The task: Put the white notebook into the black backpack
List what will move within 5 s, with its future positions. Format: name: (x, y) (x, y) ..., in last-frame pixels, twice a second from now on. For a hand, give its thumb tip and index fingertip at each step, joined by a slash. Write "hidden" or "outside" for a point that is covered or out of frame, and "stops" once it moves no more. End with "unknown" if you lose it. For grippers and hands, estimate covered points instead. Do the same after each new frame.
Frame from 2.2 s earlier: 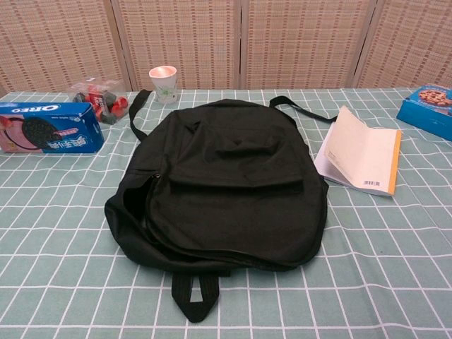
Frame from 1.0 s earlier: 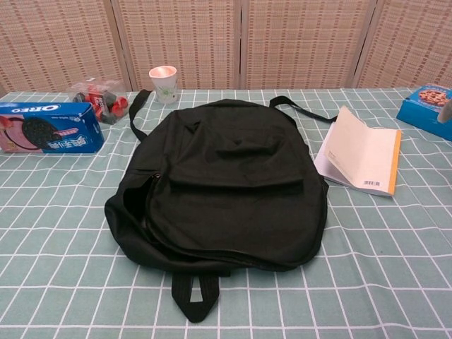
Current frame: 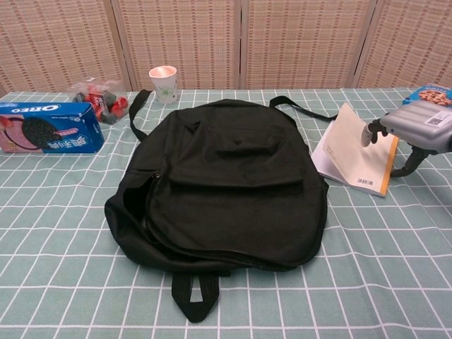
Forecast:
white notebook: (355, 153) (348, 149) (334, 141) (329, 128) (341, 93) (364, 41) (384, 11) (392, 10) (392, 23) (394, 27) (399, 25)
left robot hand: outside outside outside outside outside outside (63, 175)/(126, 108) (123, 190)/(180, 131) (141, 211)/(194, 160) (141, 229)/(191, 180) (164, 211)/(193, 187)
right robot hand: (387, 174)/(364, 145) (374, 173)/(352, 149) (360, 156)/(347, 142) (354, 128)/(352, 122) (366, 85)/(366, 76) (399, 30)/(400, 23) (421, 0)/(420, 0) outside (436, 3)/(435, 0) (437, 8)/(436, 0) (444, 5)/(441, 0)

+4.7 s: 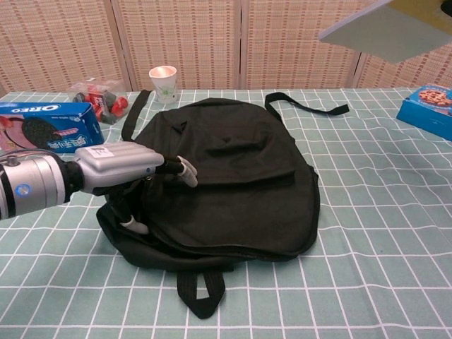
white notebook: (397, 26) (400, 24) (401, 13) (370, 23) (311, 44) (227, 118) (200, 177) (196, 188) (208, 183) (210, 176) (210, 168)
black backpack: (212, 186) (212, 186) (212, 186) (212, 172) (210, 162) (208, 160) (204, 157) (201, 150) (201, 142) stops
left robot hand: (148, 231)/(195, 185) (174, 197)/(191, 189) (177, 170)/(189, 167) (158, 100)/(164, 84) (160, 78)/(162, 65) (155, 81)/(160, 69) (149, 78)/(152, 67) (143, 78)/(146, 67) (138, 79)/(140, 68) (135, 80)/(138, 69) (129, 80)/(132, 69)
right robot hand: (441, 6)/(439, 0) (445, 4)/(443, 0) outside (438, 1)/(433, 0) (415, 7)/(403, 0) (299, 113)/(301, 83) (245, 163)/(243, 150) (236, 181)/(234, 175) (248, 172)/(246, 166) (251, 173)/(251, 166) (245, 169)/(244, 160)

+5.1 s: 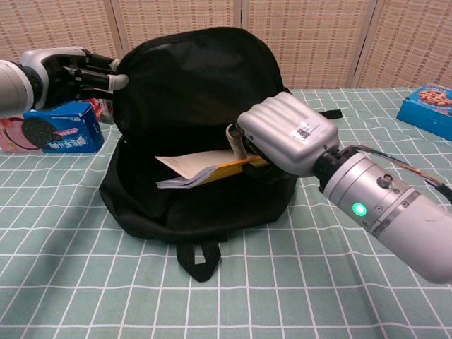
white notebook: (210, 167) (205, 166) (203, 169) (199, 172) (202, 180) (203, 185) (200, 188) (197, 191) (187, 196) (177, 197) (177, 196)
black backpack: (199, 138) (196, 133) (194, 133) (188, 133) (184, 134) (179, 138) (176, 142) (172, 145) (169, 150) (165, 152) (162, 153)
left robot hand: (127, 80)/(130, 69) (114, 81)/(117, 71) (114, 81)/(116, 73) (100, 80)/(103, 79) (91, 76)/(95, 79) (80, 81)/(86, 86) (73, 85)/(80, 91) (70, 88)/(76, 95) (68, 90)/(73, 97) (64, 89)/(70, 97) (59, 90)/(65, 97)
right robot hand: (243, 167)/(242, 158) (236, 168)/(234, 161) (239, 174)/(253, 174) (237, 174)/(258, 173) (241, 180)/(258, 177) (256, 184)/(257, 177) (258, 194)/(256, 187) (253, 191)/(253, 183) (244, 188)/(244, 177) (236, 187)/(230, 175) (236, 185)/(205, 136)

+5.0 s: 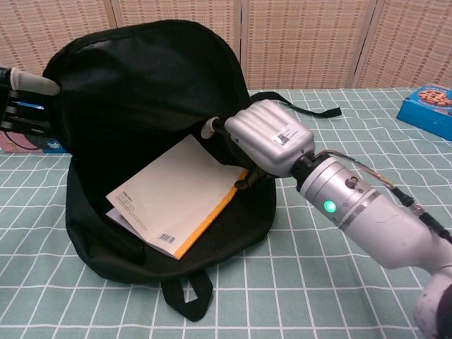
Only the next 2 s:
black backpack: (162, 153) (173, 192) stops
left robot hand: (59, 90)/(65, 97) (46, 55)/(84, 79) (13, 83)/(47, 68) outside outside
right robot hand: (236, 185)/(205, 136) (335, 132)/(296, 65) (436, 115)/(416, 68) outside outside

